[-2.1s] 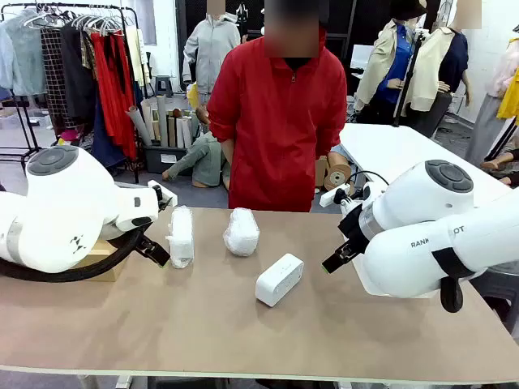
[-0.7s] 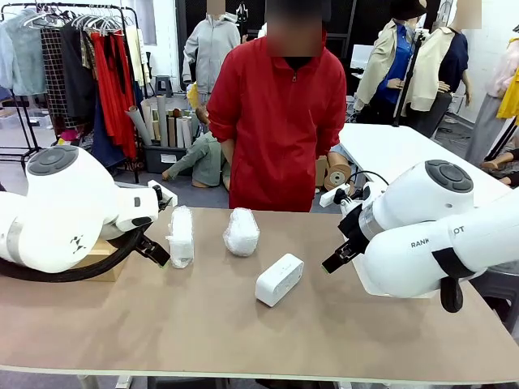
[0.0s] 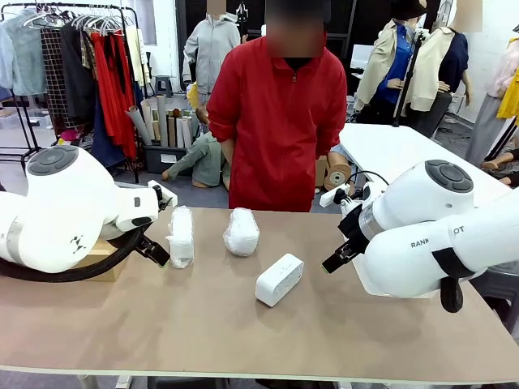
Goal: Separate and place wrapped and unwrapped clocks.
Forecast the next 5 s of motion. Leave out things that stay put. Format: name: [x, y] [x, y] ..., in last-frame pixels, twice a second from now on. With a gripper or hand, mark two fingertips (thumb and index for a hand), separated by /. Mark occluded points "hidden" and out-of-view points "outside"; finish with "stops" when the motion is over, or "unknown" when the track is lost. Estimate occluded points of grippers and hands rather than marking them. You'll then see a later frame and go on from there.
robot's left gripper: [163, 264]/[137, 247] [171, 263]/[145, 244] [170, 253]/[153, 233] [148, 243]/[145, 220] [145, 242]/[144, 218] [137, 239]/[141, 213] [128, 220]/[138, 194] [112, 198]/[128, 178] [114, 177]/[127, 161] [116, 177]/[129, 161] [118, 174]/[129, 161]
robot's right gripper: [350, 251]/[325, 269] [343, 256]/[318, 274] [331, 247]/[308, 261] [323, 231]/[310, 246] [322, 231]/[311, 247] [317, 218]/[311, 235] [328, 190]/[331, 208] [341, 173]/[346, 191] [343, 162]/[348, 179] [343, 161]/[348, 179] [340, 158]/[347, 173]

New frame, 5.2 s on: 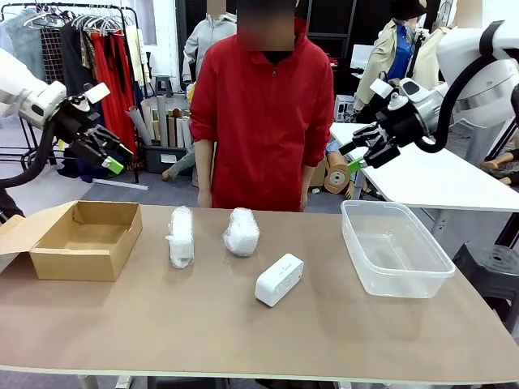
hand on the left: [209, 211]/[204, 216] [212, 211]/[206, 216] [216, 211]/[209, 217] [216, 210]/[209, 216] [205, 193]/[200, 197] [195, 176]/[191, 186] [199, 186]/[186, 205] [197, 185]/[185, 204] [196, 184]/[185, 203] [195, 183]/[183, 201] [197, 179]/[185, 198]
hand on the right: [301, 211]/[302, 216] [304, 212]/[307, 217] [308, 213]/[310, 219] [311, 212]/[313, 218] [314, 212]/[316, 217] [317, 211]/[319, 216] [315, 210]/[316, 215] [313, 209]/[314, 214] stops

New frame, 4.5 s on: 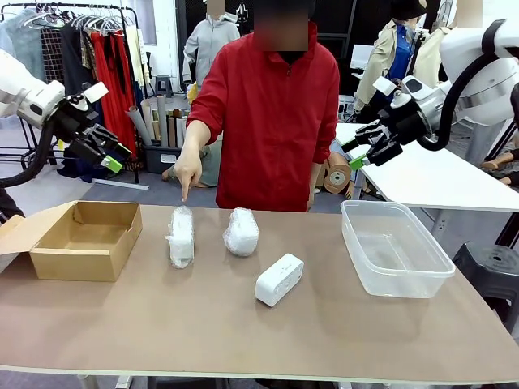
hand on the left: [195, 183]/[183, 201] [197, 179]/[185, 198] [201, 179]/[187, 196] [202, 179]/[188, 195] [202, 179]/[187, 196] [202, 180]/[187, 197] [204, 182]/[191, 199] [205, 184]/[193, 201] [206, 185]/[194, 202] [206, 185]/[194, 202] [212, 188]/[202, 202]
robot's left gripper: [119, 169]/[128, 156] [118, 169]/[128, 156] [129, 157]/[125, 141] [156, 177]/[141, 165] [156, 177]/[141, 165] [172, 177]/[145, 169] [190, 203]/[157, 197] [193, 213]/[160, 210] [194, 215]/[162, 212] [196, 219]/[165, 216] [199, 226]/[168, 225]

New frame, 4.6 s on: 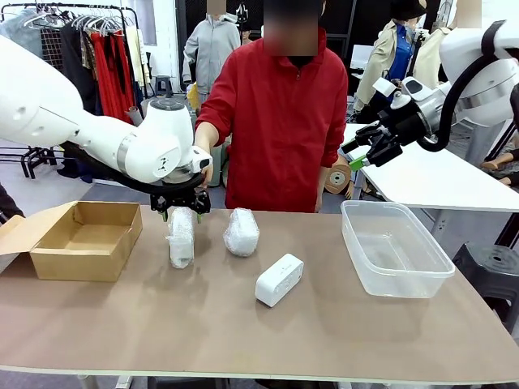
long bubble-wrapped white clock: [182, 237] [182, 238] [182, 238] [182, 238] [181, 225] [180, 200] [177, 167] [174, 145] [173, 138] stops
hand on the left: [206, 186]/[195, 203] [213, 189]/[203, 202] [220, 192]/[212, 200] [227, 194]/[221, 199] [225, 201]/[221, 206] [225, 203]/[222, 208] [228, 196]/[225, 201] outside outside outside outside
robot's left gripper: [199, 221]/[167, 219] [198, 227]/[167, 227] [200, 236]/[169, 237] [192, 239]/[173, 238] [192, 231]/[175, 230] [191, 204]/[174, 201] [191, 168]/[174, 164] [186, 138]/[168, 134] stops

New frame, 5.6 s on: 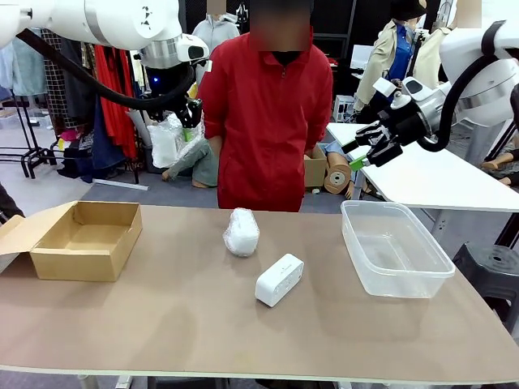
long bubble-wrapped white clock: [174, 140] [174, 140] [166, 139] [136, 143] [108, 162] [93, 192] [92, 200] [92, 200] [91, 201] [83, 205] [79, 212]
robot's left gripper: [187, 139]/[170, 134] [187, 139]/[170, 135] [180, 138]/[162, 134] [147, 136]/[129, 131] [119, 159]/[100, 154] [103, 193]/[84, 188] [103, 197]/[83, 195] [103, 197]/[84, 195] [103, 198]/[84, 195] [92, 202]/[72, 200] [89, 210]/[70, 207]

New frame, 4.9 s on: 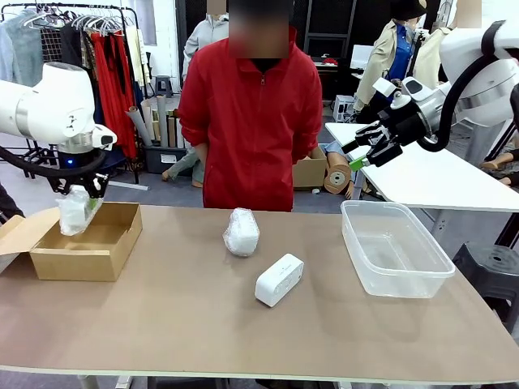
long bubble-wrapped white clock: [79, 210] [78, 219] [78, 224] stops
robot's left gripper: [89, 208]/[70, 205] [88, 217]/[69, 214] [87, 223]/[69, 220] [86, 227]/[67, 224] [85, 227]/[67, 225] [85, 229]/[67, 226] [91, 227]/[61, 222] [93, 221]/[60, 216] [95, 208]/[61, 203] [97, 205]/[63, 199] [97, 205]/[63, 199]

